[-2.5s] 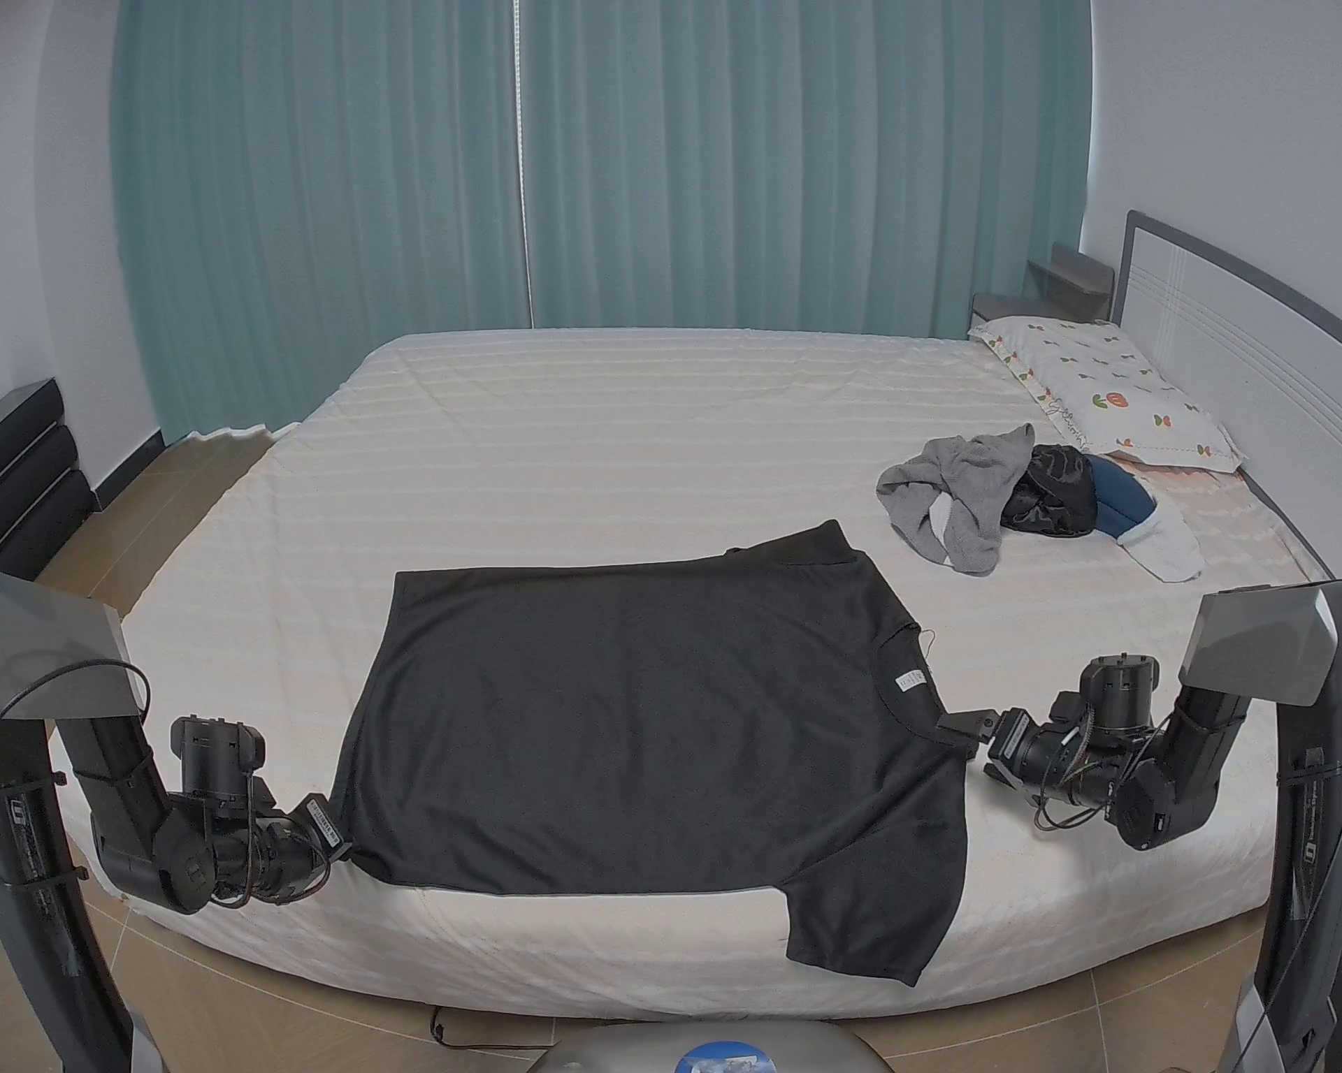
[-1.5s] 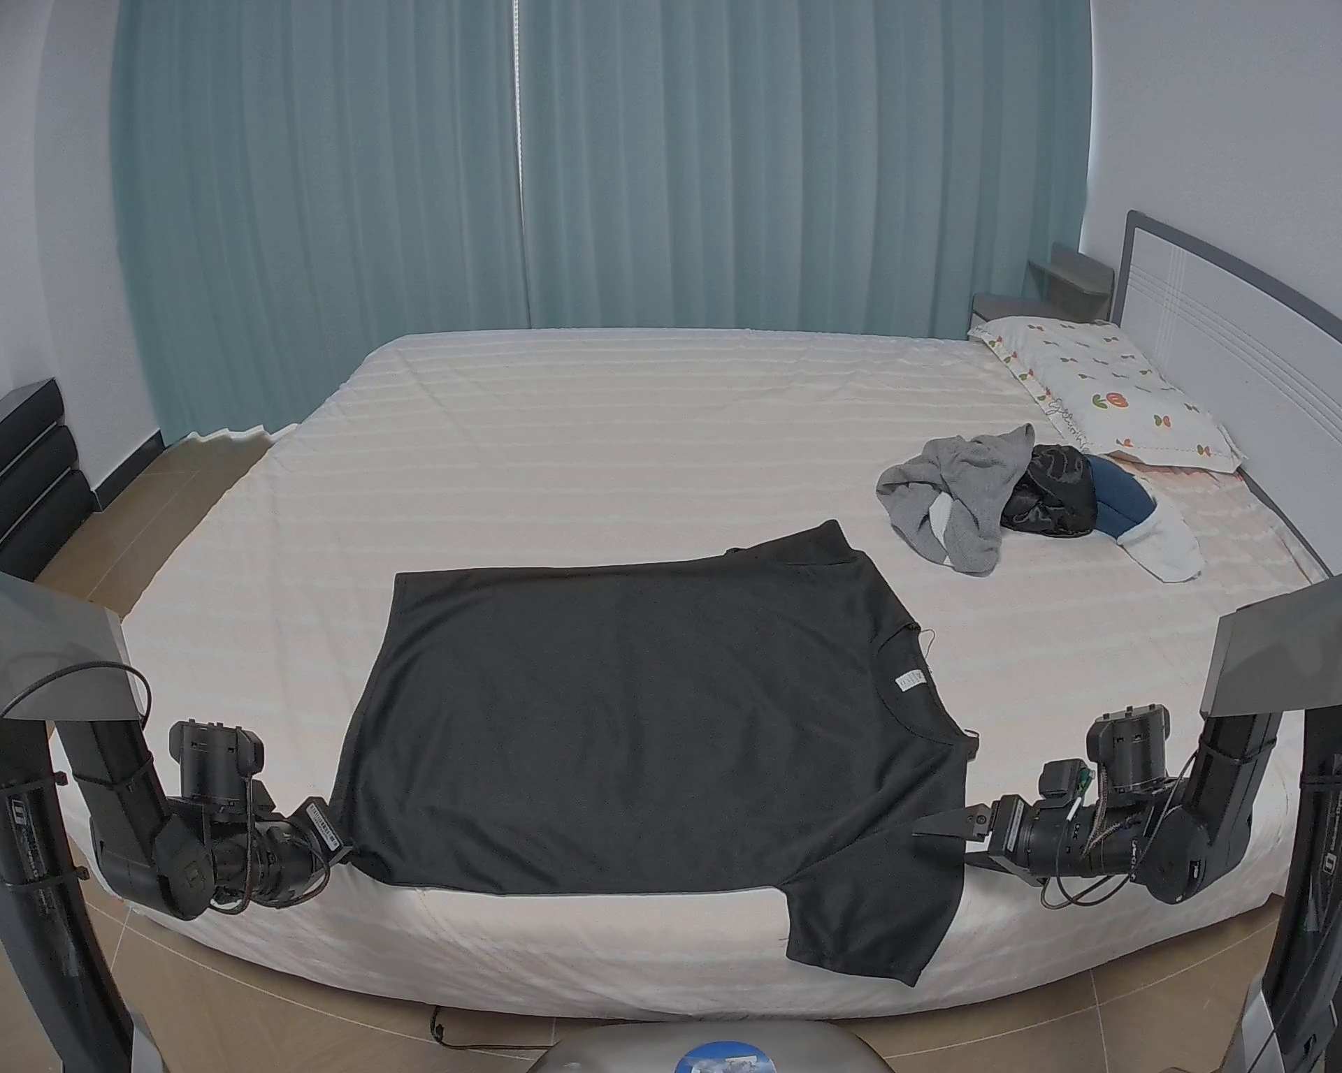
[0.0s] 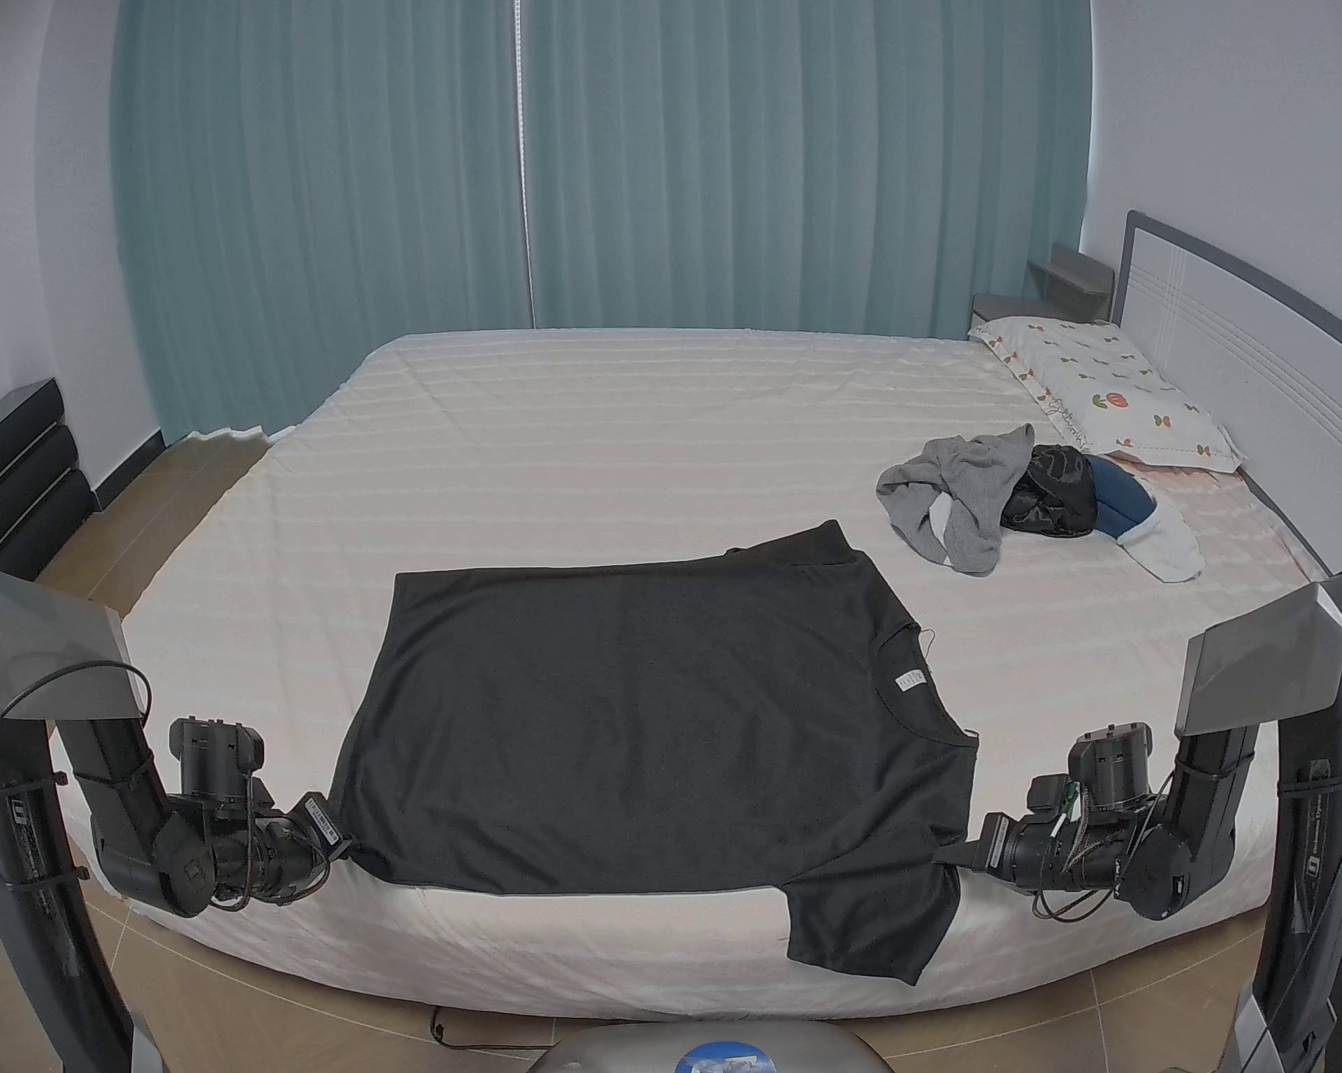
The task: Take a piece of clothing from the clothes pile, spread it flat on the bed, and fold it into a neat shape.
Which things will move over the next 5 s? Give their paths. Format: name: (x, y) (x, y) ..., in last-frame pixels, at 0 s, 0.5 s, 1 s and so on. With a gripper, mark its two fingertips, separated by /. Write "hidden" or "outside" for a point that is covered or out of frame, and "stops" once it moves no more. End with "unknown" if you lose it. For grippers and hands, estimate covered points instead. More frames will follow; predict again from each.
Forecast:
black T-shirt: (667, 736) (668, 739) (669, 742) (669, 759) (671, 782) (671, 804) (672, 809) (674, 756) (671, 754) (674, 766) (675, 770)
robot's left gripper: (351, 845)/(355, 841) (337, 834)/(340, 830) (314, 856)/(319, 853) (297, 867)/(303, 866) (289, 884)/(295, 884) (279, 936)/(286, 936) (267, 924)/(274, 924) (268, 811)/(274, 809) (287, 786)/(293, 783) (279, 835)/(285, 834) (280, 877)/(286, 876)
robot's right gripper: (941, 843)/(944, 844) (976, 835)/(979, 836) (995, 851)/(998, 851) (1002, 865)/(1005, 865) (1021, 898)/(1024, 898) (1031, 921)/(1034, 920) (1041, 904)/(1044, 903) (1034, 782)/(1038, 782) (998, 752)/(1001, 752) (1027, 825)/(1030, 825) (1038, 860)/(1041, 860)

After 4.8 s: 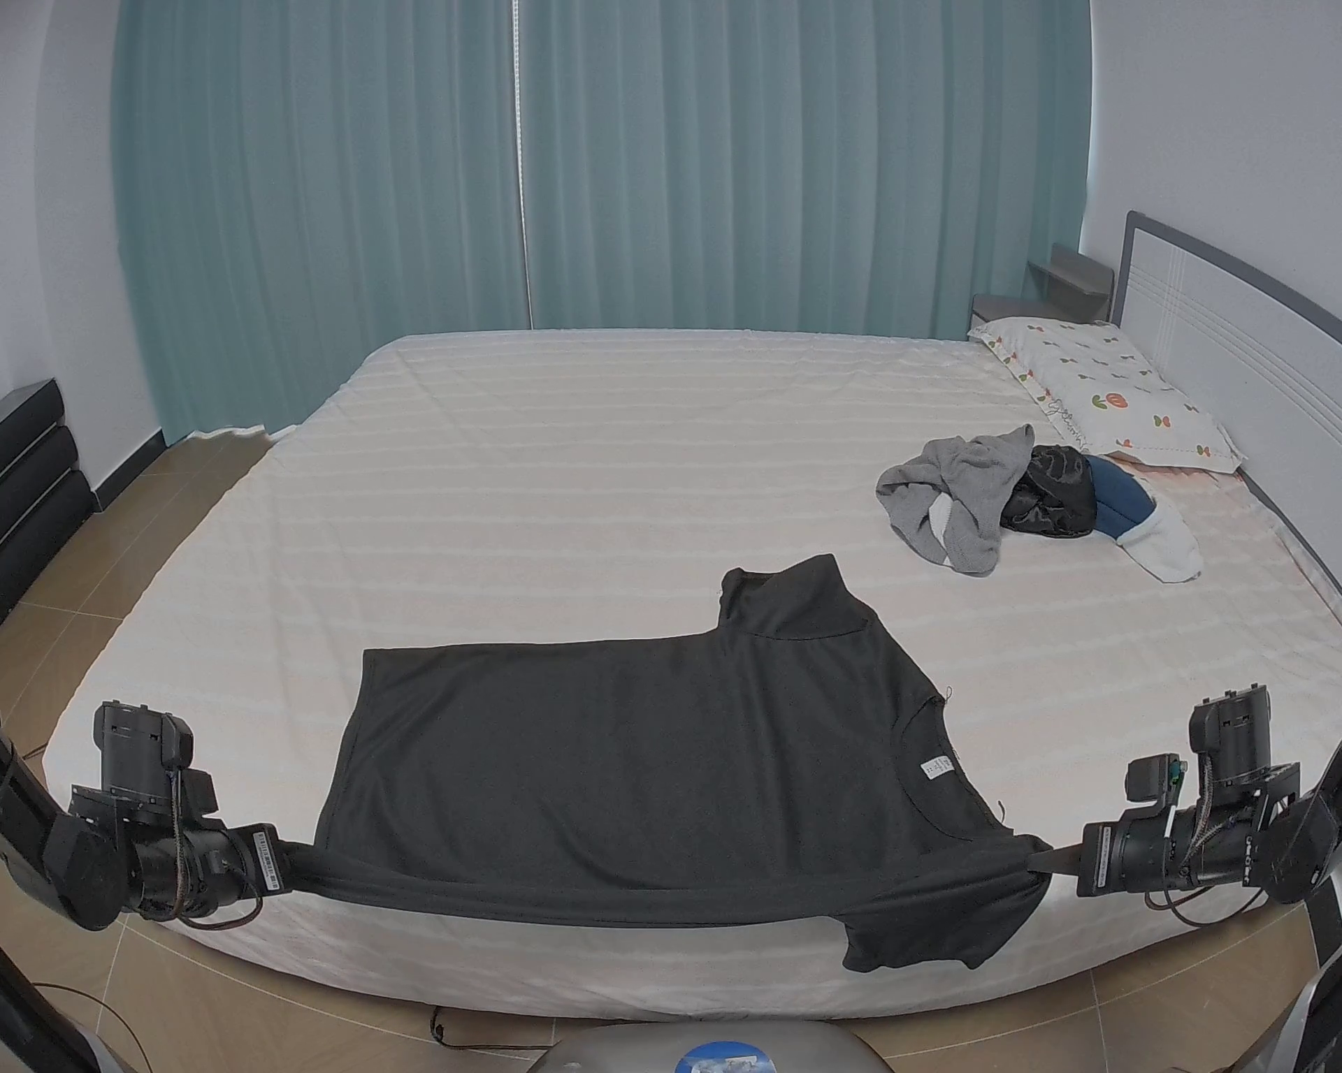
robot's left gripper: (277, 866)/(283, 865) (289, 838)/(295, 837) (314, 786)/(319, 784) (335, 770)/(341, 768) (311, 790)/(385, 760) (301, 792)/(365, 740) (315, 824)/(373, 760) (352, 873)/(420, 815) (350, 814)/(404, 745) (323, 730)/(348, 647) (323, 793)/(360, 720)
robot's right gripper: (1037, 854)/(1040, 854) (1026, 822)/(1030, 821) (983, 759)/(986, 759) (946, 737)/(949, 737) (906, 715)/(970, 731) (933, 713)/(995, 753) (938, 696)/(978, 760) (922, 734)/(965, 795) stops

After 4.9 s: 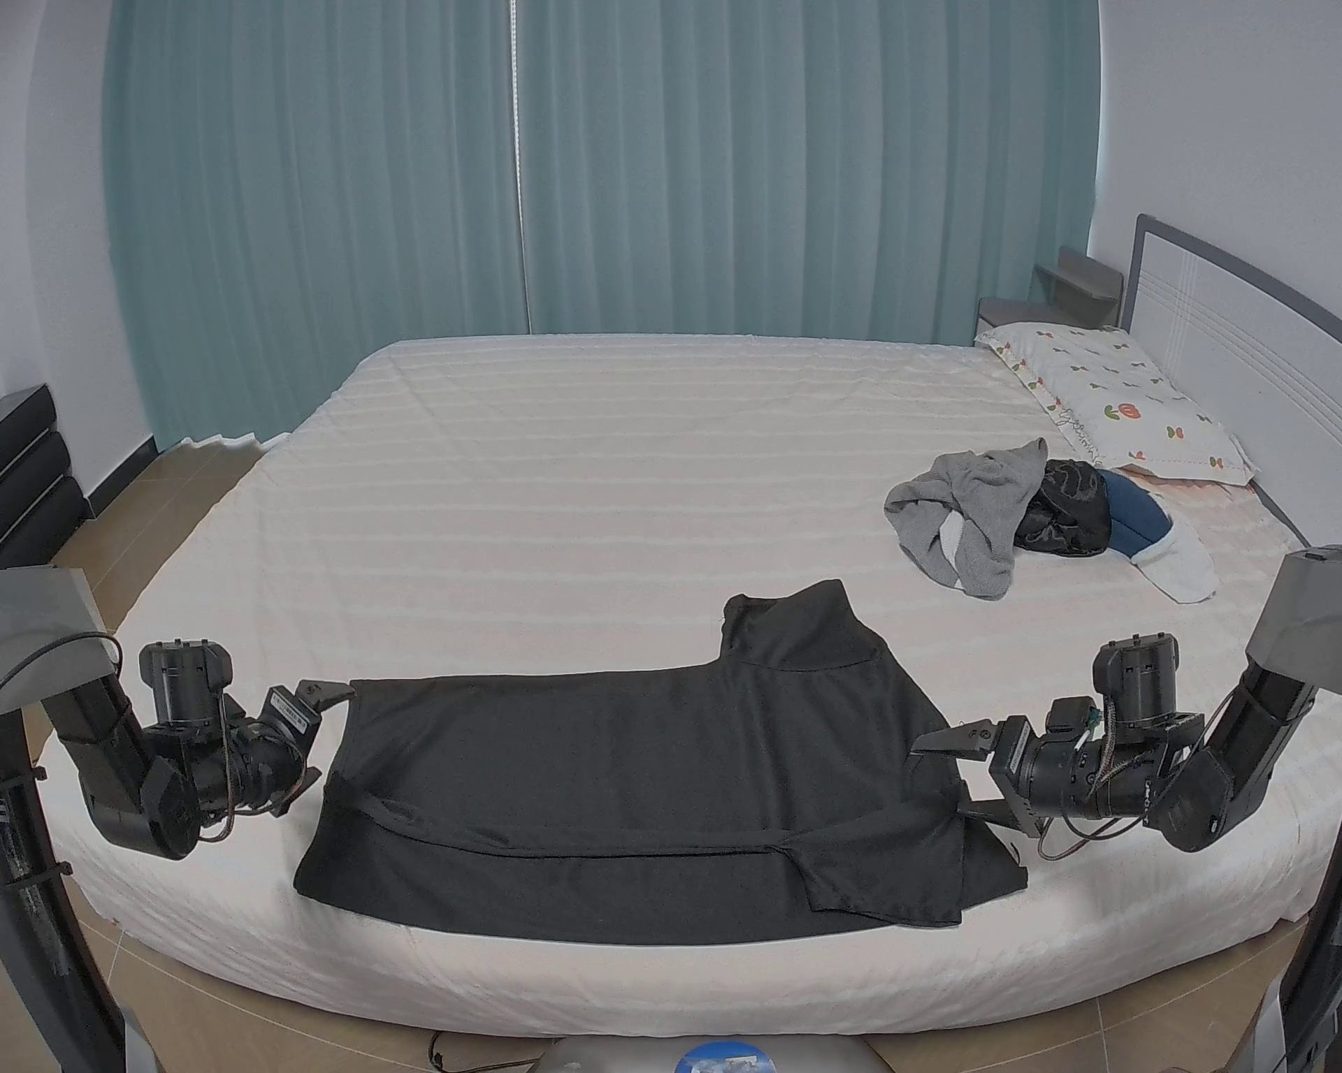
robot's left gripper: (320, 778)/(355, 704) (324, 807)/(369, 739) (349, 779)/(352, 775) (341, 769)/(343, 765) (341, 769)/(343, 765) (340, 768)/(343, 764) (328, 768)/(331, 764) (301, 789)/(303, 785) (277, 834)/(280, 830) (276, 882)/(280, 879) (264, 871)/(268, 867)
robot's right gripper: (919, 736)/(962, 796) (926, 730)/(972, 785) (928, 737)/(986, 774) (906, 742)/(965, 765) (901, 757)/(960, 775) (938, 777)/(944, 779) (971, 766)/(974, 767) (1005, 782)/(1008, 783) (1027, 790)/(1029, 791) (1029, 791)/(1031, 792) (1028, 822)/(1031, 822)

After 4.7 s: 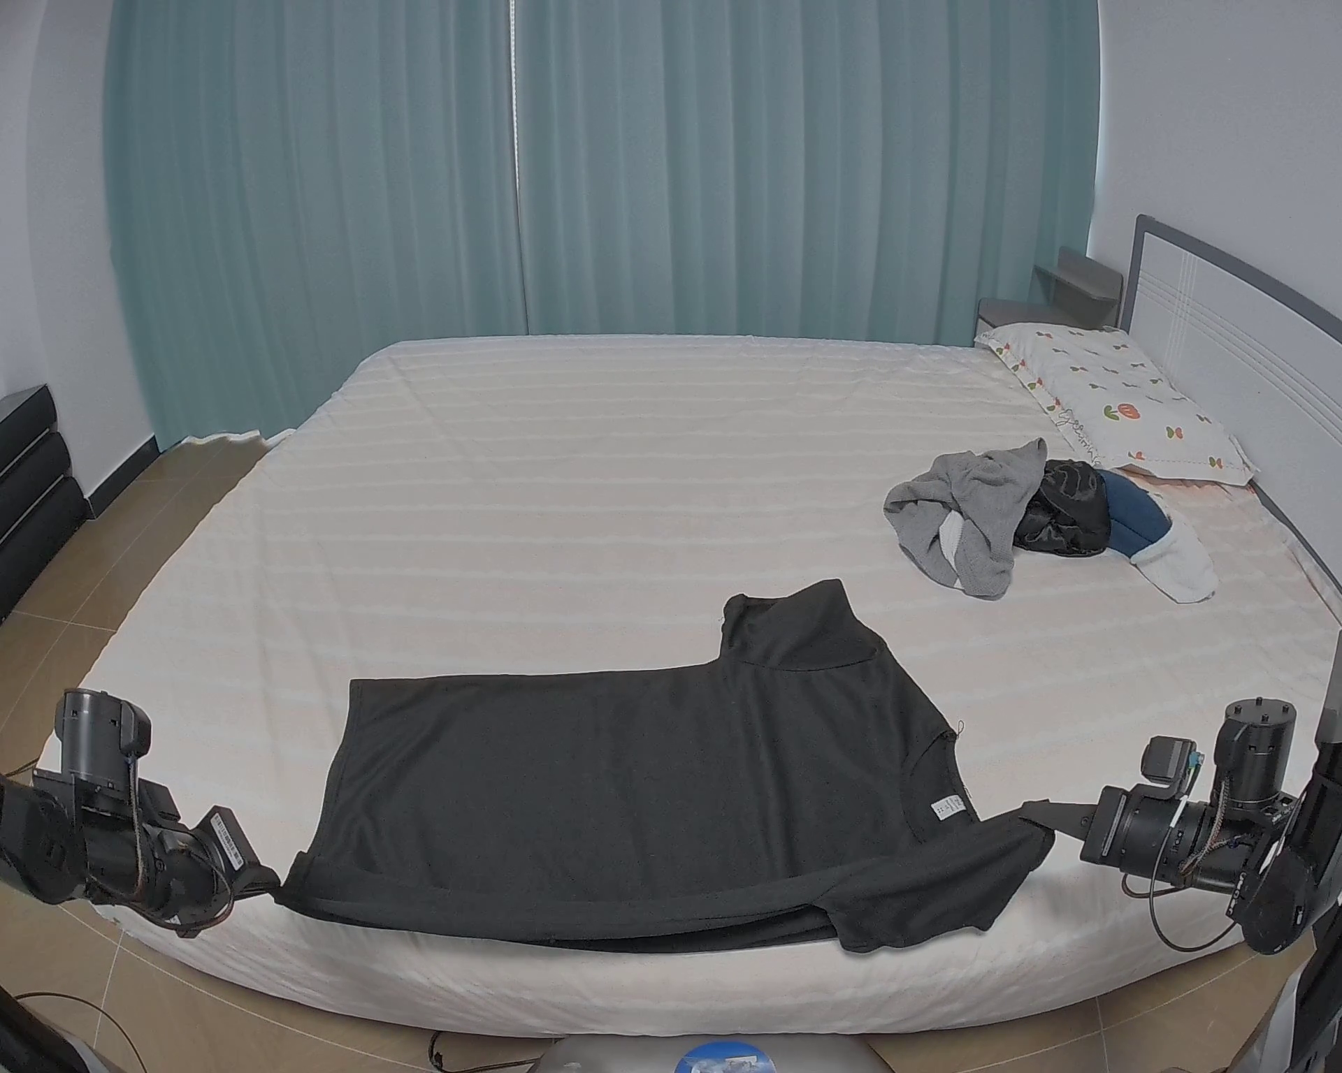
black T-shirt: (675, 798) (675, 803) (673, 798) (671, 798) (671, 792) (669, 792) (669, 793) (669, 808) (669, 834) stops
robot's left gripper: (272, 883)/(276, 880) (265, 860)/(269, 856) (281, 830)/(285, 826) (301, 819)/(305, 815) (319, 809)/(323, 805) (323, 798)/(327, 794) (301, 831)/(355, 764) (305, 824)/(352, 749) (297, 785)/(344, 710) (319, 701)/(368, 641) (339, 722)/(387, 671)
robot's right gripper: (1029, 800)/(1032, 801) (1029, 816)/(1032, 816) (997, 772)/(1000, 772) (961, 763)/(964, 763) (966, 741)/(969, 741) (955, 744)/(958, 745) (932, 710)/(975, 744) (941, 687)/(970, 739) (940, 693)/(970, 745) (941, 697)/(970, 749) (939, 713)/(969, 764)

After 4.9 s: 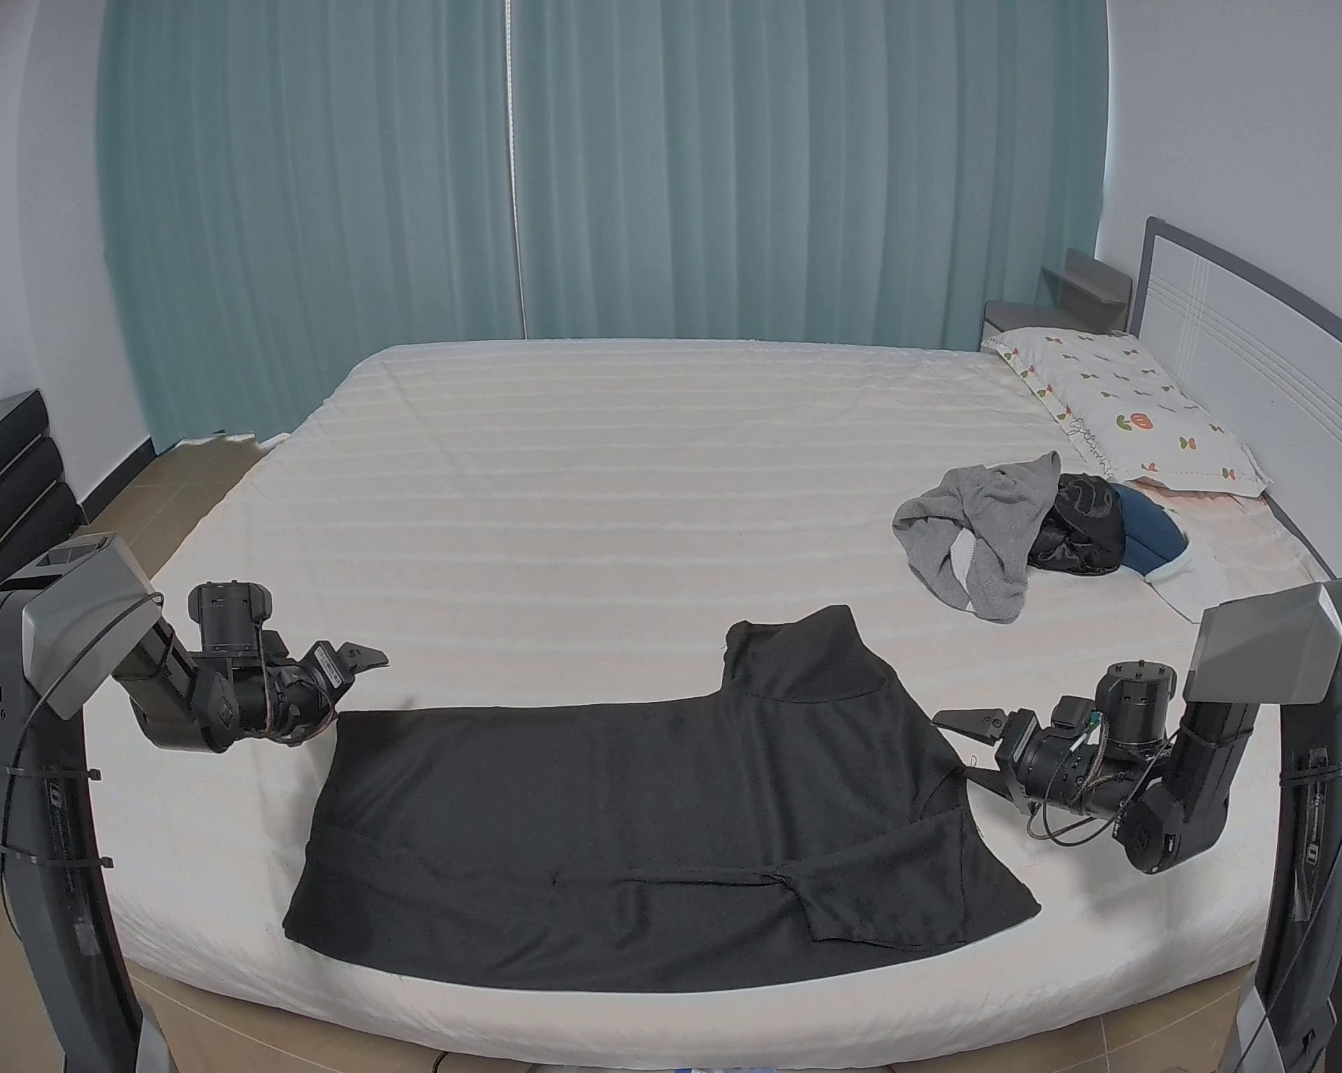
robot's left gripper: (337, 715)/(385, 664) (340, 728)/(388, 678) (360, 709)/(363, 706) (345, 694)/(348, 690) (346, 695)/(349, 691) (348, 700)/(350, 696) (344, 689)/(347, 685) (331, 660)/(333, 656) (331, 664)/(333, 660) (324, 689)/(328, 686) (318, 729)/(322, 727)
robot's right gripper: (940, 711)/(969, 762) (938, 715)/(968, 767) (937, 713)/(968, 765) (916, 653)/(951, 704) (851, 615)/(903, 651) (839, 634)/(881, 655) (880, 623)/(882, 625) (898, 592)/(900, 594) (902, 601)/(905, 603) (910, 629)/(913, 631) (928, 685)/(930, 686)

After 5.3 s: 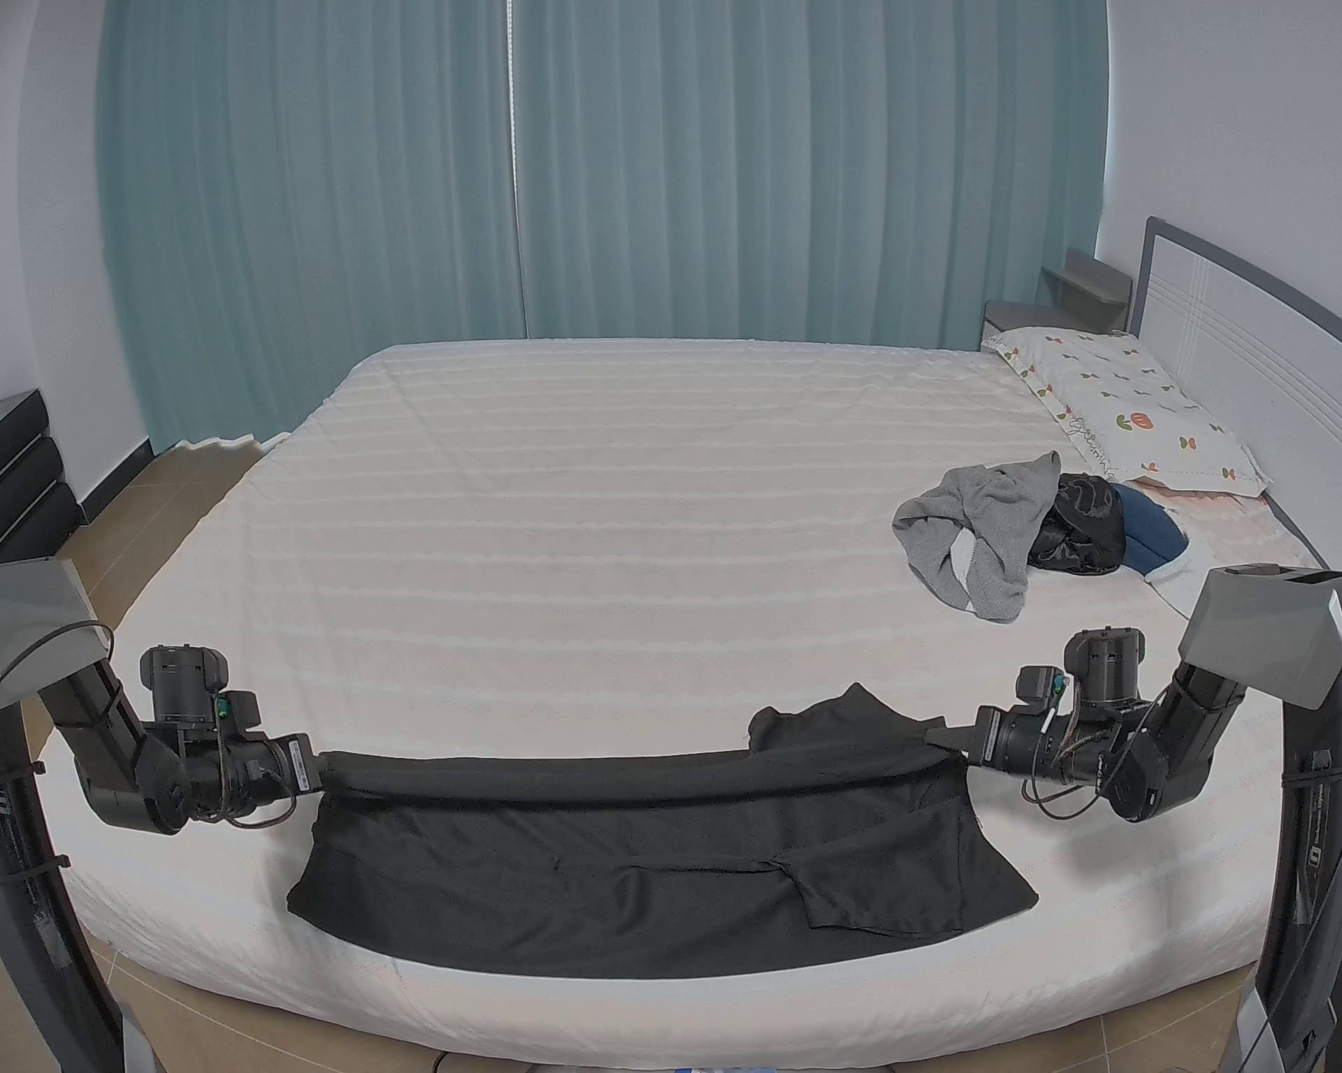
robot's left gripper: (319, 774)/(324, 773) (319, 816)/(324, 816) (316, 817)/(321, 817) (288, 825)/(358, 822) (295, 823)/(350, 773) (299, 840)/(333, 767) (295, 836)/(328, 763) (283, 793)/(319, 724) (322, 722)/(360, 656) (337, 751)/(385, 697) (341, 731)/(344, 728)
robot's right gripper: (935, 732)/(938, 733) (945, 766)/(947, 766) (956, 785)/(958, 785) (933, 782)/(979, 791) (951, 722)/(981, 775) (953, 733)/(973, 799) (950, 731)/(969, 796) (941, 735)/(962, 798) stops

